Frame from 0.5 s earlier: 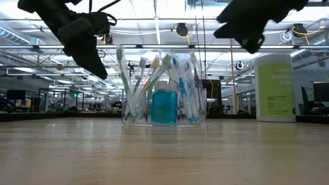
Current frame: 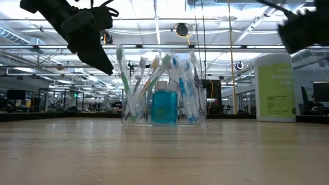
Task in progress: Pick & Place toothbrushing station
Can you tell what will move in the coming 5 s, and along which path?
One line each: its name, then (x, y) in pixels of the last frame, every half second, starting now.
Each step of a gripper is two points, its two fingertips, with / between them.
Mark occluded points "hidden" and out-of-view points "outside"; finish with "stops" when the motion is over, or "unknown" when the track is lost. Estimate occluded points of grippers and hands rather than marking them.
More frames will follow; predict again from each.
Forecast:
wrapped orange toothbrush: hidden hidden hidden hidden (297, 88) (226, 24) (203, 31) (197, 60) (192, 83) stops
robot's left gripper: (113, 73)/(113, 69) (112, 73)/(112, 70) (112, 73)/(112, 69) (112, 73)/(112, 69) (114, 72)/(114, 68) (115, 71)/(116, 66) (119, 67)/(119, 63) (118, 68)/(118, 63) (117, 69)/(118, 64) (119, 68)/(119, 62) (115, 51)/(115, 42)
robot's right gripper: outside outside outside outside (320, 109)/(321, 109) (214, 1)/(214, 3) (185, 51)/(186, 52) (185, 70)/(186, 71) (189, 80)/(190, 80) (189, 82)/(191, 83) (194, 37)/(196, 41)

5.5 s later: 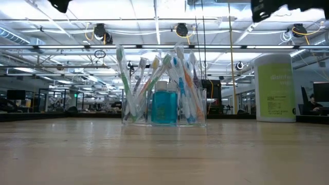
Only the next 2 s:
robot's left gripper: outside (72, 8)/outside (66, 21)/(51, 12) (73, 30)/(59, 23) (73, 37)/(59, 30)
robot's right gripper: outside (292, 2)/(275, 11) (280, 24)/(266, 32) (278, 26)/(265, 32) (269, 40)/(258, 45)

